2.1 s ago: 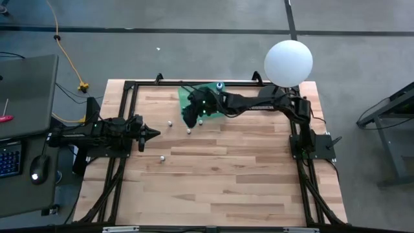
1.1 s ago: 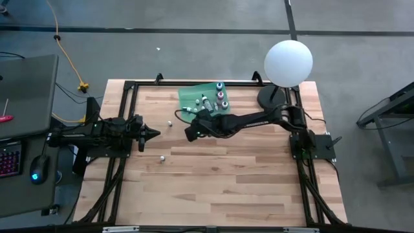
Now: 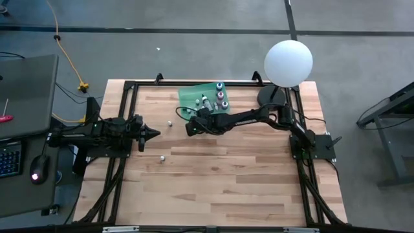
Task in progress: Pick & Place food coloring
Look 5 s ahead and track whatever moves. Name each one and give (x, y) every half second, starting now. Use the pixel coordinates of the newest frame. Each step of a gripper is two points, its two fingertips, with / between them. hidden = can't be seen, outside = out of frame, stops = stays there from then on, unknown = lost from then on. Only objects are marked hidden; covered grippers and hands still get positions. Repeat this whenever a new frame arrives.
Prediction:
robot's right gripper: (196, 123)/(204, 121) (196, 123)/(201, 122) (197, 124)/(199, 123) (195, 130)/(197, 129) (195, 132)/(195, 132) (194, 136)/(195, 136) (187, 137)/(188, 133) (182, 124)/(184, 113) (184, 128)/(186, 119) (189, 137)/(190, 128) (186, 135)/(187, 126)

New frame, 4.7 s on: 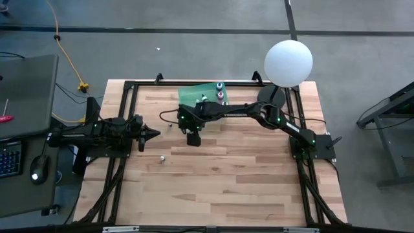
robot's right gripper: (189, 138)/(189, 129) (186, 135)/(187, 126) (183, 134)/(184, 125) (183, 132)/(185, 123) (183, 128)/(185, 120) (184, 129)/(186, 121) (186, 132)/(188, 123) (187, 134)/(189, 126) (187, 134)/(189, 125) (182, 130)/(184, 121) (182, 129)/(184, 120)

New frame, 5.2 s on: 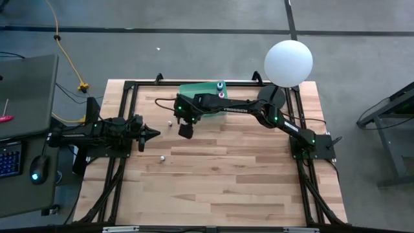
robot's right gripper: (182, 129)/(184, 121) (190, 131)/(193, 122) (192, 137)/(195, 128) (189, 136)/(191, 127) (189, 135)/(191, 127) (189, 134)/(191, 128) (190, 133)/(190, 130) (190, 132)/(191, 130) (185, 107)/(186, 105) (188, 80)/(190, 79) (184, 90)/(185, 89)

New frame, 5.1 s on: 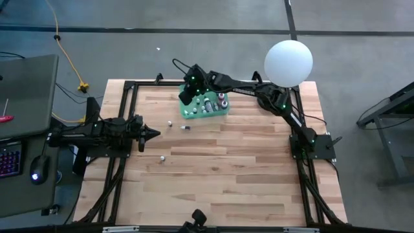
robot's right gripper: (184, 92)/(186, 90) (187, 96)/(189, 95) (188, 101)/(190, 100) (188, 102)/(190, 101) (187, 103)/(191, 101) (185, 103)/(189, 101) (179, 93)/(181, 90) (203, 87)/(203, 87) (221, 83)/(221, 83) (251, 106)/(251, 106) (267, 123)/(267, 123)

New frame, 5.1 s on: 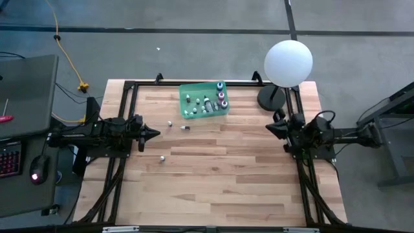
robot's left gripper: (160, 132)/(160, 132) (160, 132)/(160, 132) (160, 132)/(160, 132) (160, 131)/(160, 131) (159, 129)/(159, 129) (161, 128)/(161, 128) (163, 117)/(165, 125) (176, 124)/(175, 133) (180, 120)/(179, 128) (185, 118)/(185, 126) (184, 122)/(183, 129)
robot's right gripper: (265, 126)/(265, 126) (258, 136)/(258, 136) (257, 144)/(257, 144) stops

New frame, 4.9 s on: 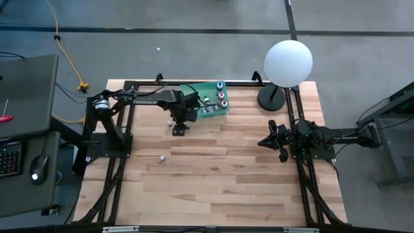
small purple food coloring bottle: (185, 127) (185, 127) (185, 127) (185, 127) (185, 127) (185, 127) (185, 127) (187, 131) (191, 139) stops
robot's left gripper: (184, 121)/(183, 129) (182, 124)/(181, 131) (182, 125)/(181, 133) (183, 124)/(183, 132) (180, 125)/(180, 133) (180, 125)/(180, 133) (180, 128)/(180, 132) (178, 128)/(178, 129) (181, 132)/(181, 133) (187, 139)/(187, 140) (192, 132)/(191, 140)

